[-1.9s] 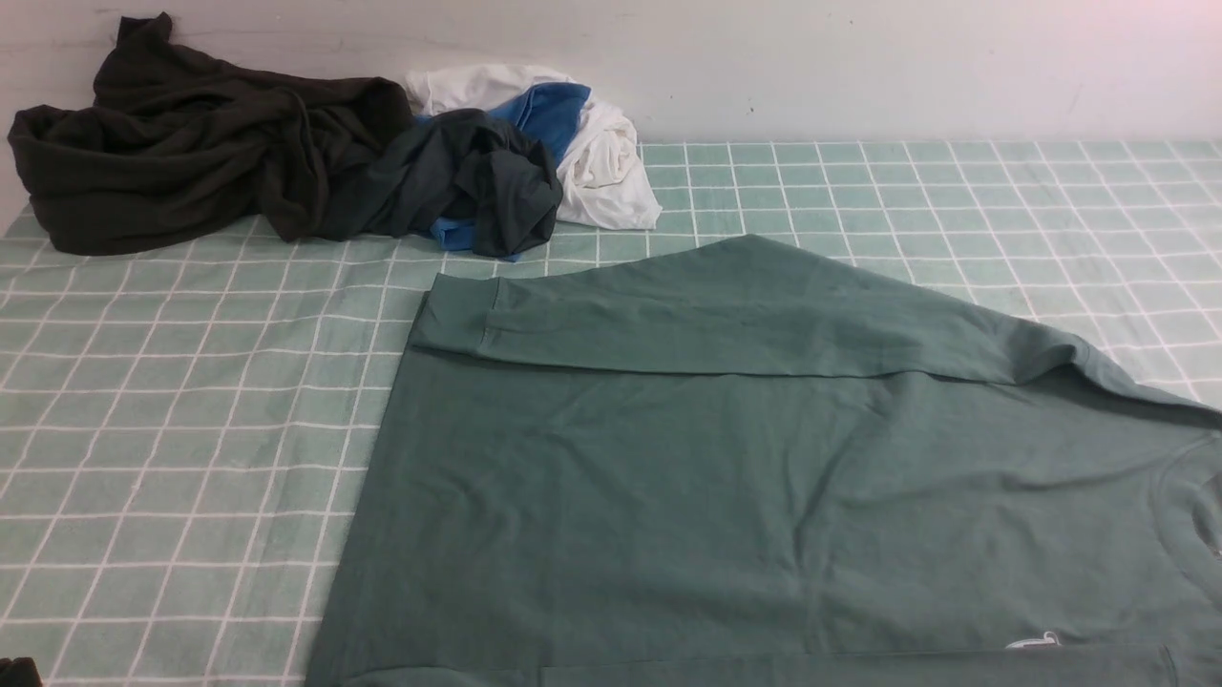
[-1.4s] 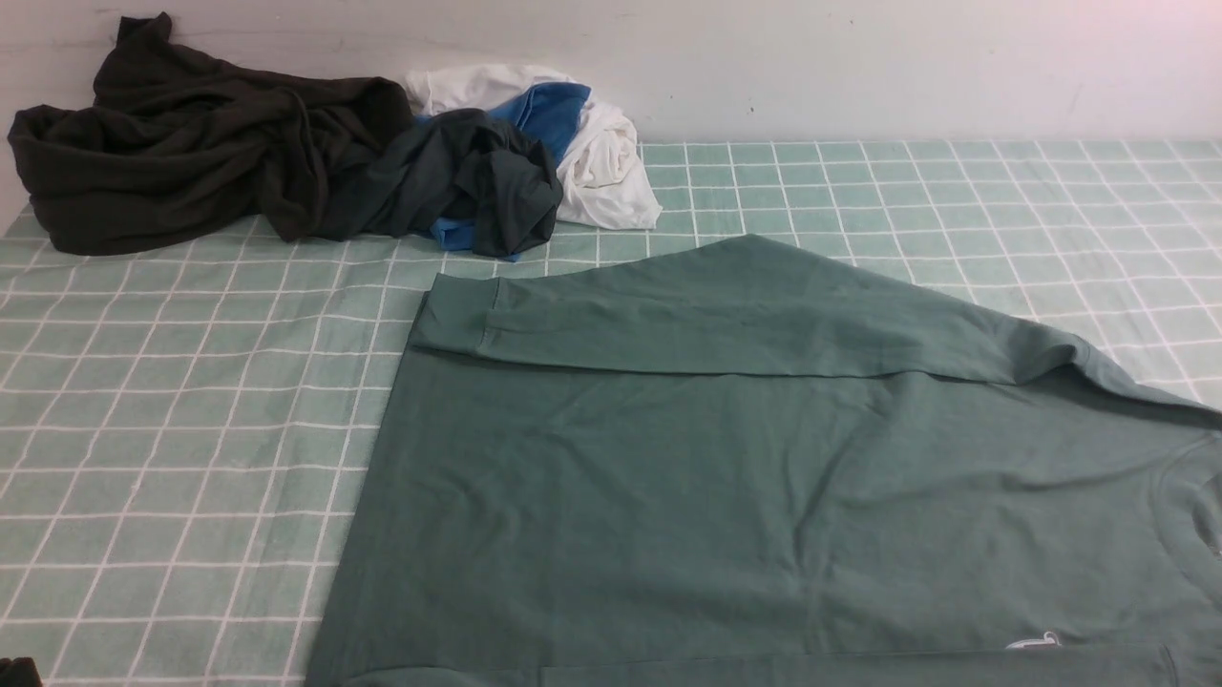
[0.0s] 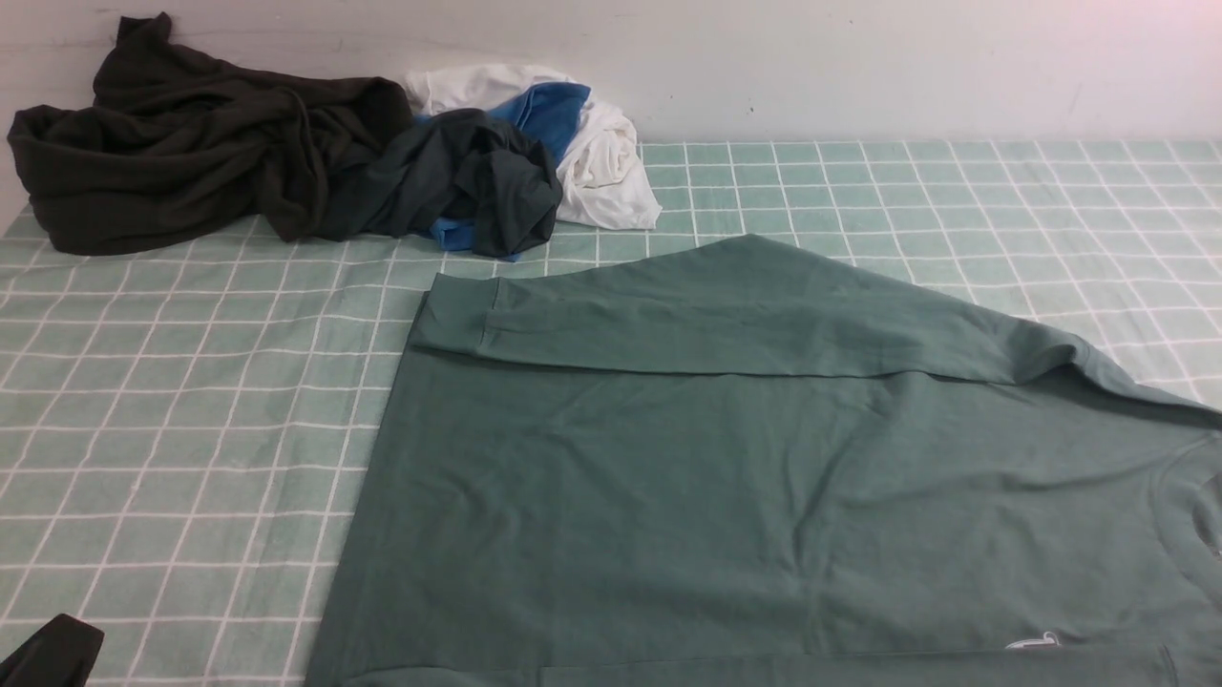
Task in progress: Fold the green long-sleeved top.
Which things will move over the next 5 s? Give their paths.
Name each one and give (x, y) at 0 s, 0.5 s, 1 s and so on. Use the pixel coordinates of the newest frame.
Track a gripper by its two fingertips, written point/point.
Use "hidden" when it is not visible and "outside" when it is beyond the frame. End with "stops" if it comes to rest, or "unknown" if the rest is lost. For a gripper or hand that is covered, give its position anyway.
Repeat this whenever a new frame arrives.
robot's left gripper: (77, 632)/(77, 632) (118, 557)/(118, 557) (313, 682)/outside outside (396, 609)/(398, 612) (408, 559)/(409, 561) (420, 504)/(421, 506) (484, 399)/(486, 402) (429, 348)/(480, 379) (412, 326)/(468, 333) (445, 330)/(474, 335)
robot's right gripper: outside outside (1103, 681)/(1103, 681) (1084, 657)/(1084, 657) (1104, 645)/(1108, 643) (1102, 668)/(1193, 658) (1119, 667)/(1123, 667) outside outside (1195, 408)/(1196, 408) (1173, 425)/(1173, 425)

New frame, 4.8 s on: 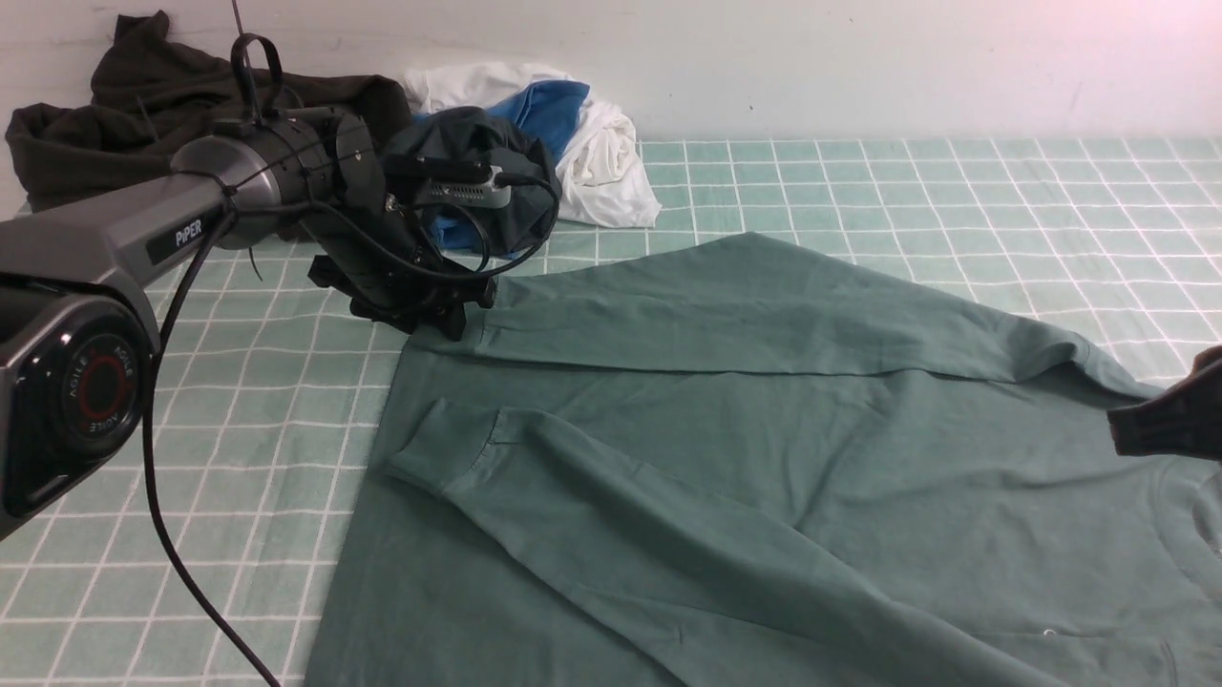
robot's left gripper: (434, 328)/(469, 333) (440, 329)/(484, 339) (445, 328)/(474, 335) (427, 297)/(469, 309) (446, 327)/(464, 332) (456, 279)/(458, 280) (380, 445)/(384, 446) (315, 682)/outside outside outside outside
robot's right gripper: (1185, 413)/(1185, 413) (1173, 428)/(1173, 428) (1173, 424)/(1173, 424) (1171, 422)/(1171, 422) (1169, 418)/(1169, 418) (1177, 407)/(1177, 407) (1180, 430)/(1180, 430) (1169, 495)/(1169, 495) (1119, 590)/(1119, 590) (1117, 584)/(1117, 584) (1111, 601)/(1112, 601)

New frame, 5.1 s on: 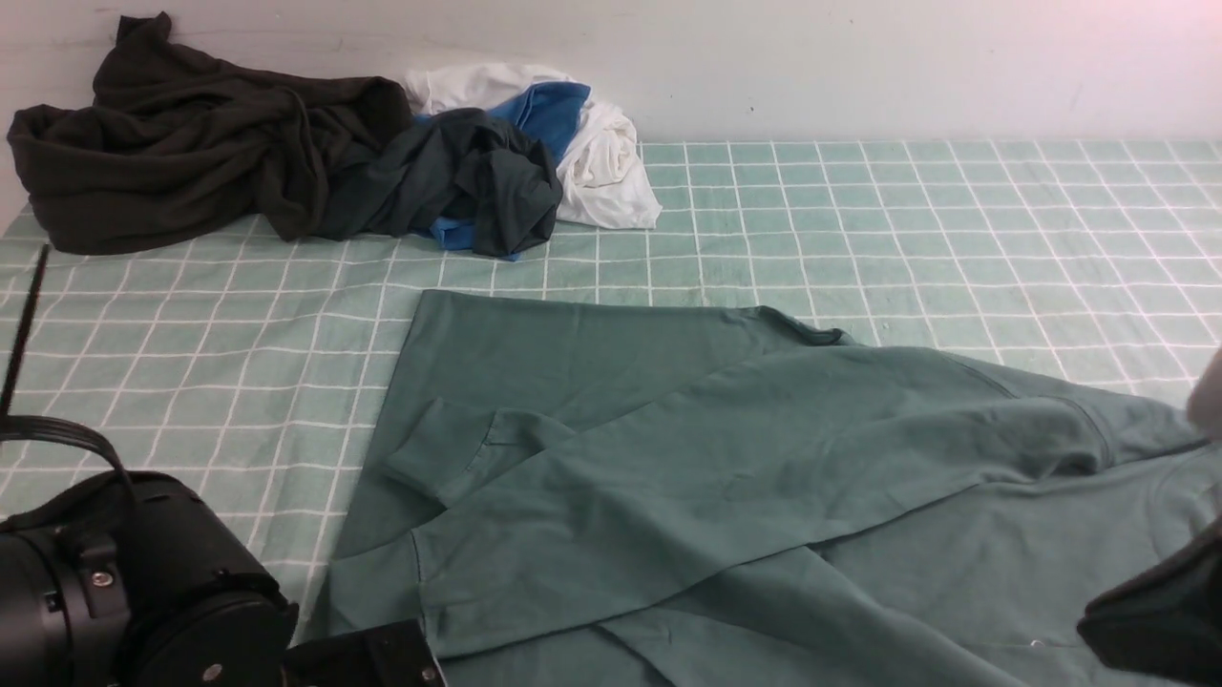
green long-sleeved top: (766, 517) (762, 520) (759, 522) (732, 491) (729, 462) (732, 437) (735, 416) (735, 416) (745, 414) (760, 405) (653, 403)
robot's left gripper: outside outside outside (281, 527)/(283, 530) (371, 276)/(373, 278) (369, 231)/(395, 255) (426, 264)/(446, 273) (455, 271)/(455, 271) (452, 270)/(452, 270) (297, 27)/(297, 27) outside
robot's right gripper: (1091, 643)/(1094, 638) outside outside (1039, 536)/(1039, 531) (928, 300)/(929, 297) (922, 262)/(953, 237) (1120, 365)/(1170, 362) (1214, 490)/outside (1205, 509)/outside outside (564, 235)/(569, 232)

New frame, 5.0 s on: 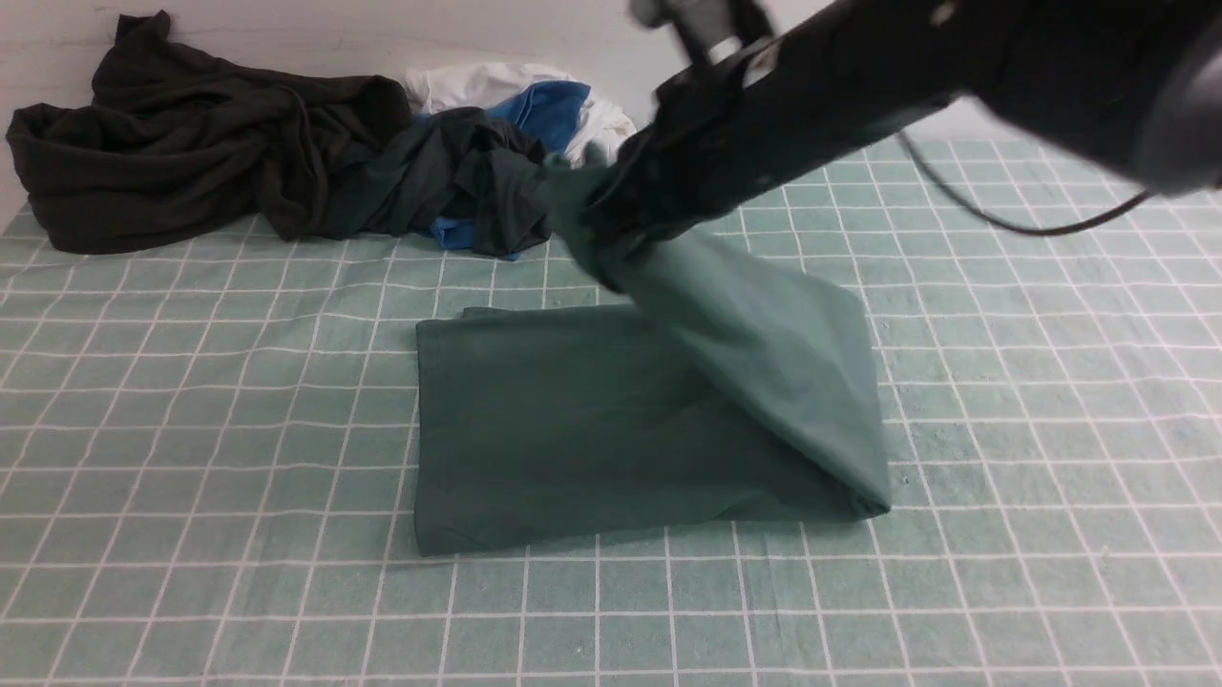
green long-sleeved top: (655, 401) (639, 423) stops
robot's right gripper: (593, 219)/(598, 216) (443, 348)/(490, 310) (727, 242)/(741, 227) (1102, 275)/(1102, 275) outside outside outside outside stops

